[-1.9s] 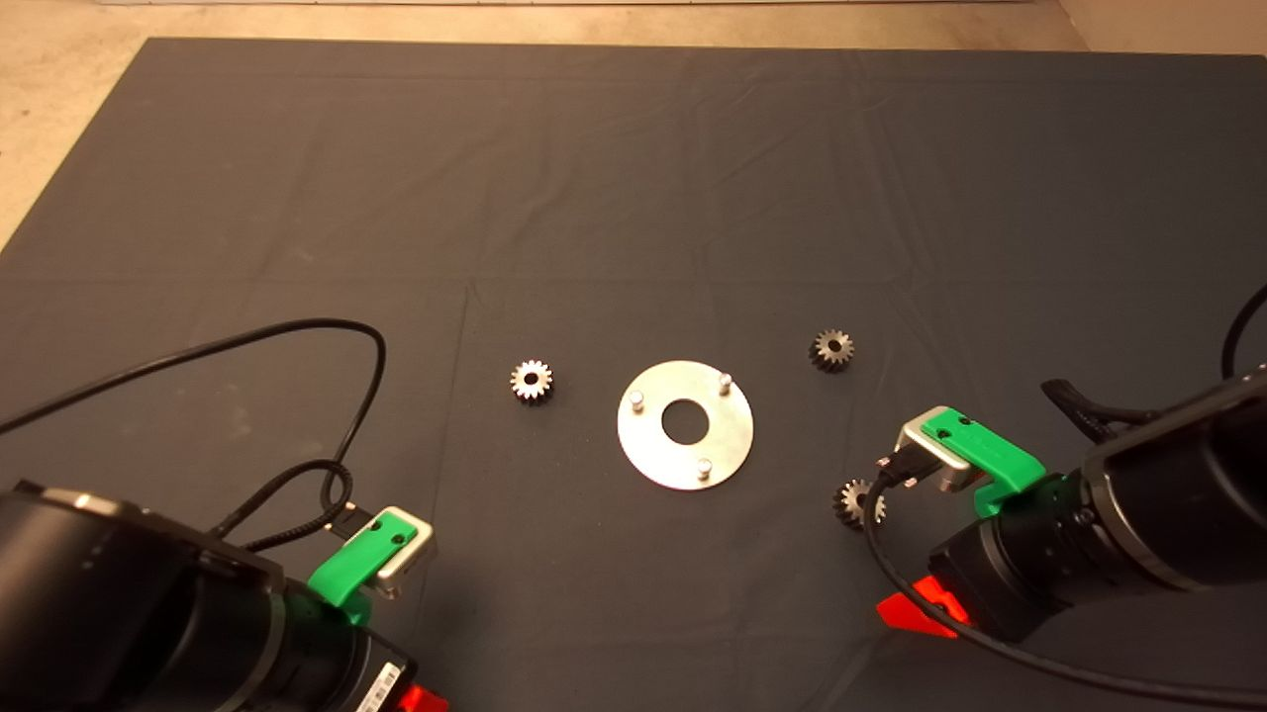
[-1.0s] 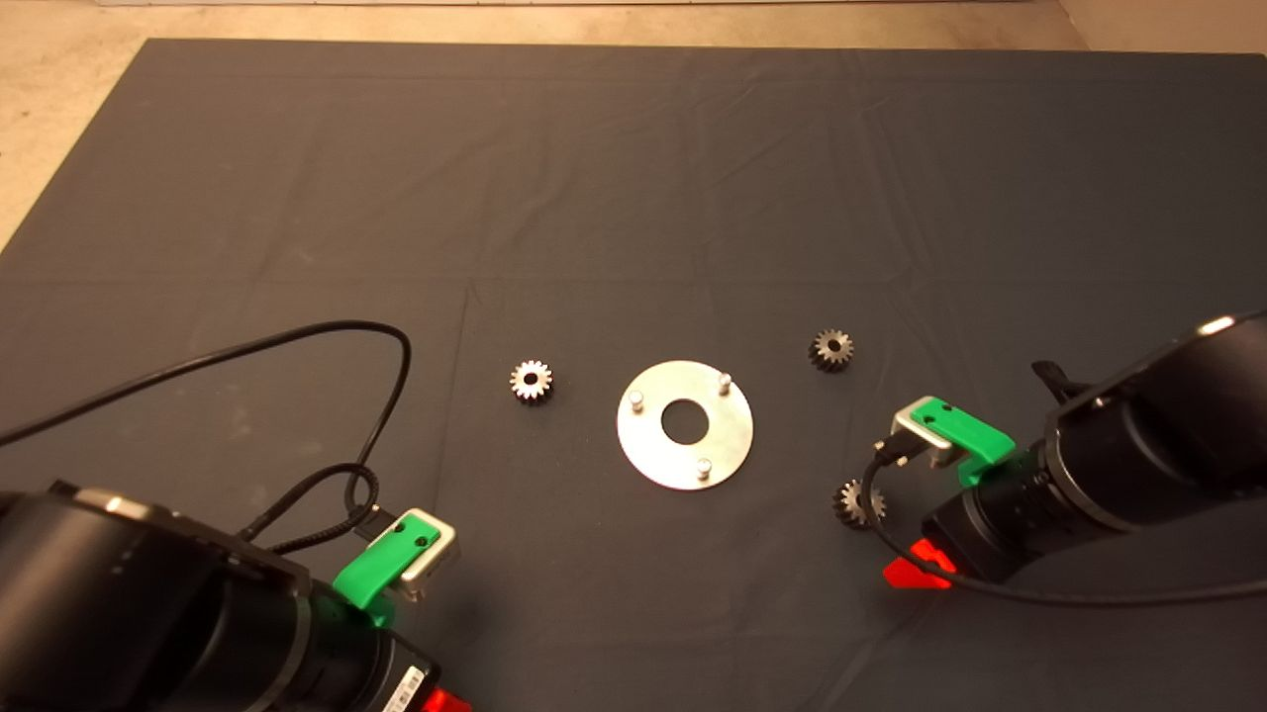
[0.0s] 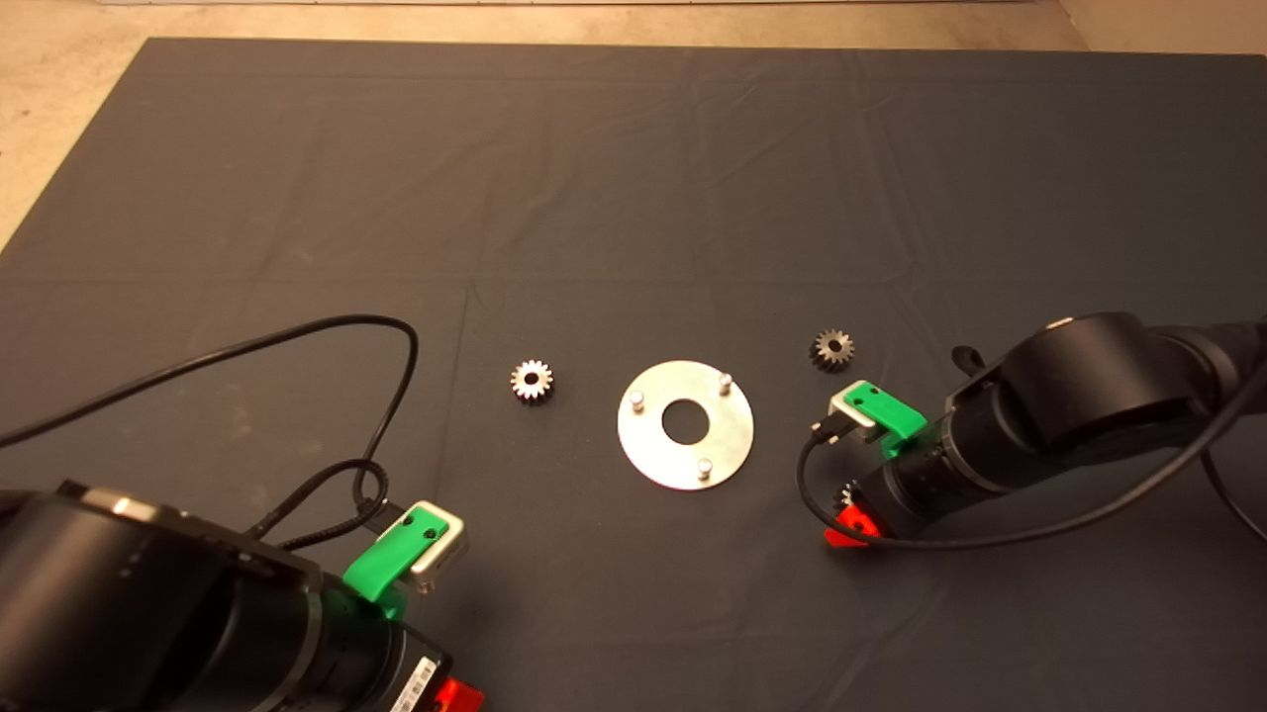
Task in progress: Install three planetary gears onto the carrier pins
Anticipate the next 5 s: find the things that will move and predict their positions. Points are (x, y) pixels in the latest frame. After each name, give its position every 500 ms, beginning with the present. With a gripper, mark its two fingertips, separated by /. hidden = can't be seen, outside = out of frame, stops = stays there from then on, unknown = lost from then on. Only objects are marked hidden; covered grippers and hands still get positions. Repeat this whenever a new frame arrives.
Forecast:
small steel gear: (859, 504) hidden hidden hidden (859, 504) (859, 504) (859, 504) (858, 506) (856, 506) (854, 508) (855, 479)
robot's right gripper: (835, 532)/(902, 485) (820, 520)/(879, 475) (824, 522)/(875, 481) (827, 524)/(870, 488) (833, 528)/(871, 494) (849, 528)/(879, 501) (854, 526)/(878, 504) (855, 526)/(877, 505) (856, 525)/(875, 507) (857, 525)/(875, 507) (858, 504)/(874, 484)

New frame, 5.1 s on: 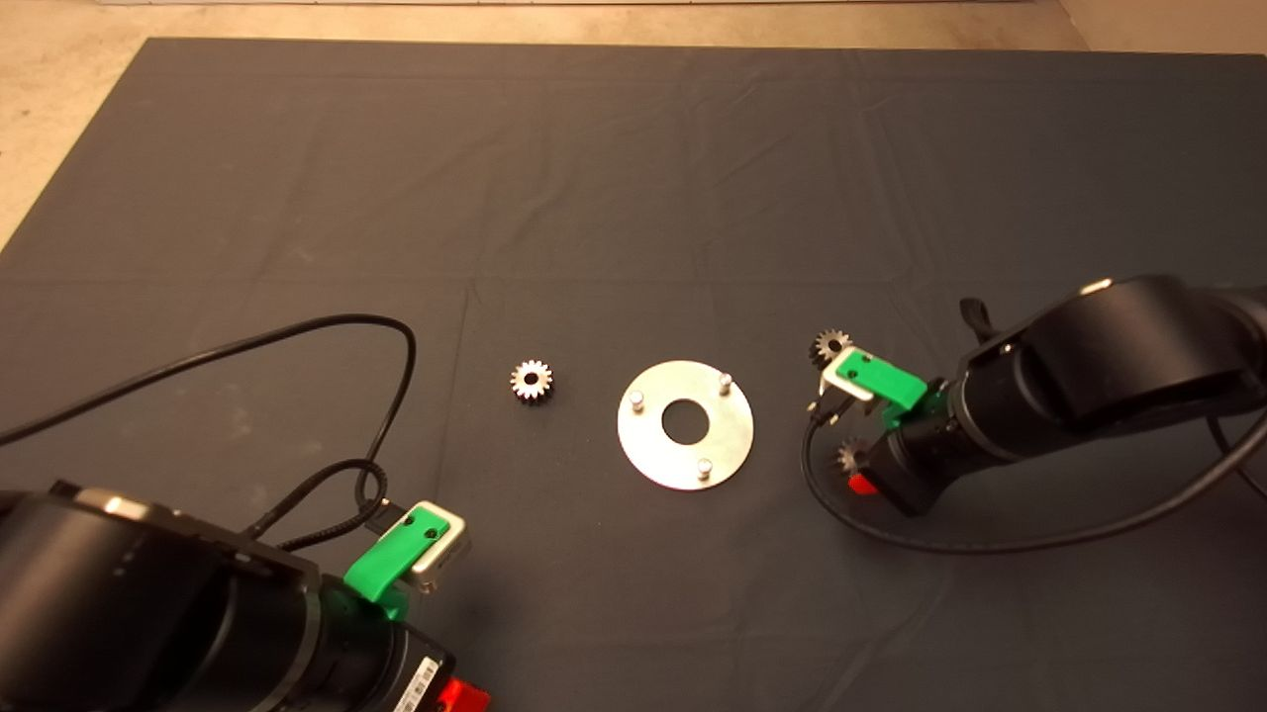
small steel gear: (855, 467) (856, 443) (839, 447) (808, 460) (774, 462) (744, 468) (732, 470) (725, 473) (721, 469) (709, 465) (709, 465)
robot's right gripper: (860, 478)/(877, 458) (861, 461)/(877, 439) (846, 466)/(862, 442) (816, 480)/(830, 455) (783, 479)/(797, 453) (749, 488)/(763, 463) (738, 488)/(752, 465) (728, 489)/(743, 466) (725, 478)/(740, 456) (711, 476)/(726, 454) (710, 474)/(725, 452)

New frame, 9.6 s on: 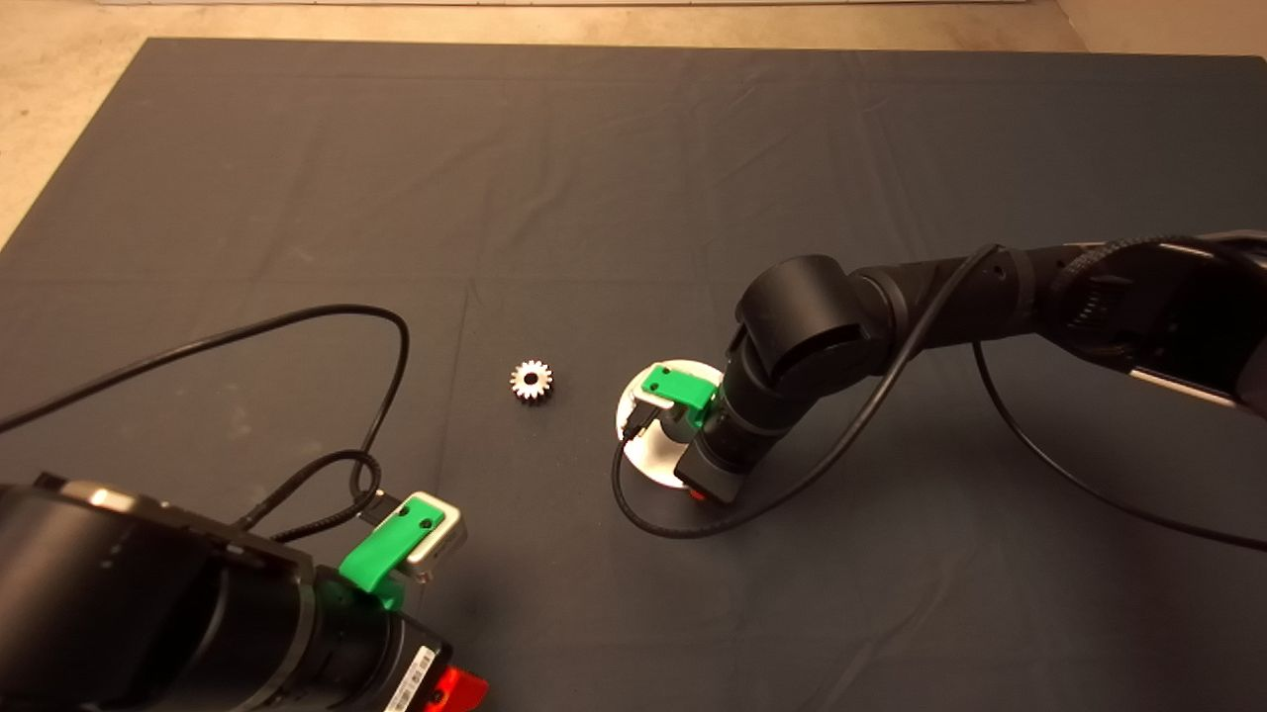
robot's left gripper: (391, 638)/(471, 687) (391, 638)/(471, 687) (392, 638)/(472, 688) (393, 638)/(474, 688) (405, 640)/(485, 692) stops
robot's right gripper: (696, 485)/(714, 457) (698, 495)/(722, 456) (697, 503)/(728, 450) (740, 388)/(778, 335) (842, 353)/(889, 311) (876, 352)/(926, 319) (876, 375)/(925, 346) (826, 371)/(872, 343) (821, 361)/(867, 335) (825, 374)/(869, 347) (827, 378)/(870, 351)

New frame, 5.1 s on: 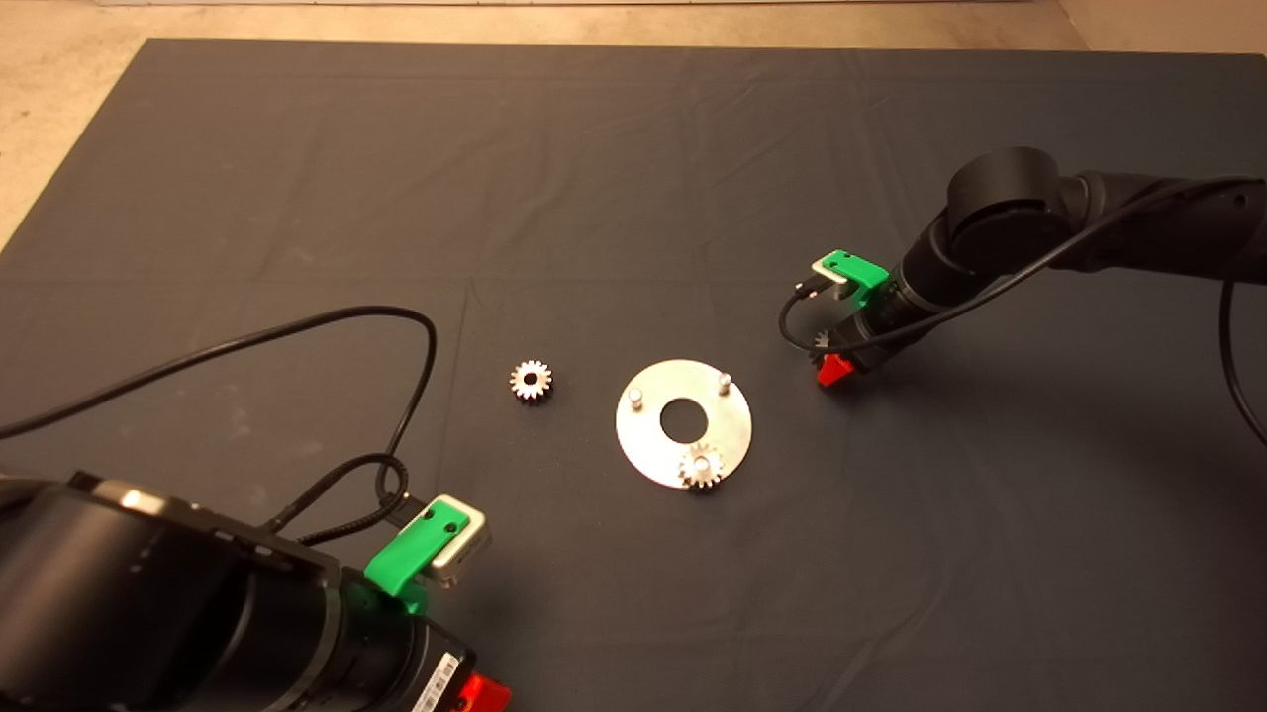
small steel gear: (831, 350) (831, 350) (831, 350) (831, 350) (830, 348) (822, 340) (789, 348) (757, 366) (742, 371) (732, 368) (733, 365)
robot's right gripper: (828, 378)/(871, 351) (816, 372)/(857, 345) (816, 369)/(850, 347) (822, 365)/(847, 349) (825, 364)/(847, 349) (818, 364)/(838, 349) (788, 367)/(805, 346) (765, 379)/(782, 356) (751, 390)/(768, 370) (732, 386)/(750, 366) (733, 387)/(750, 367)

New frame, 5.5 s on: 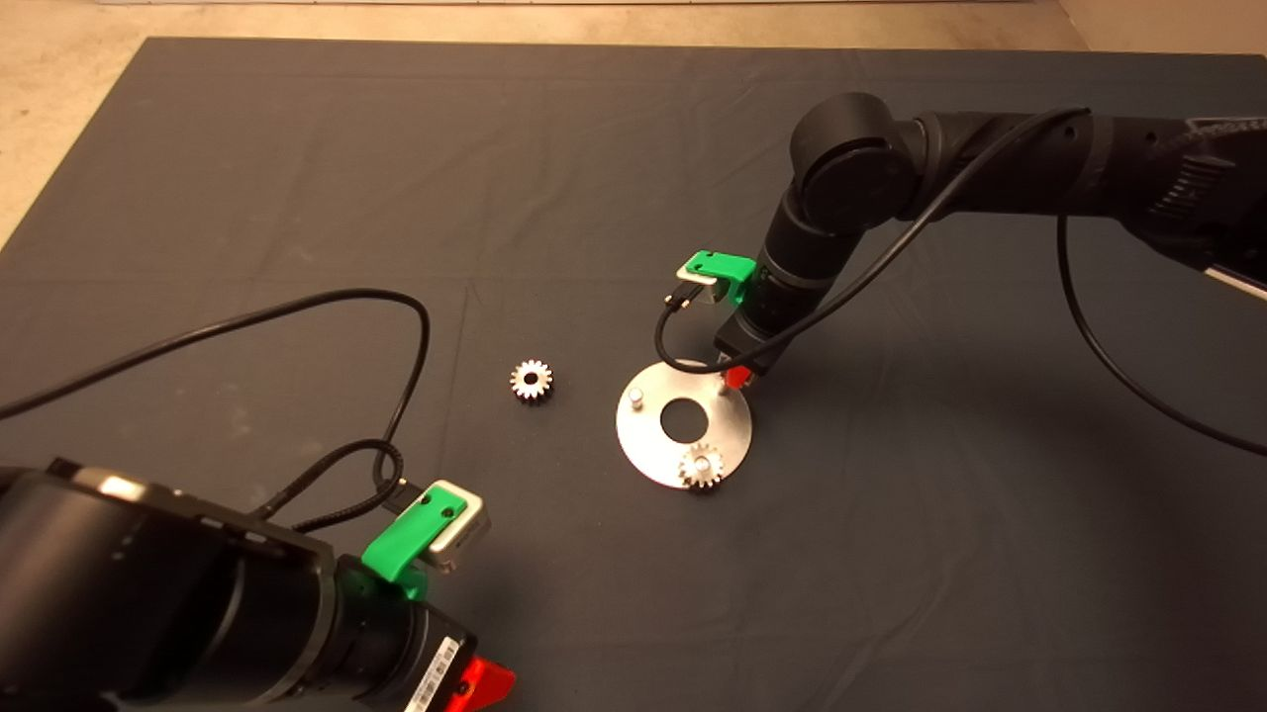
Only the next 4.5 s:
robot's left gripper: (419, 627)/(499, 678) (410, 627)/(490, 674) (409, 620)/(490, 665) (410, 618)/(490, 663) (410, 618)/(490, 663) (410, 609)/(490, 653) stops

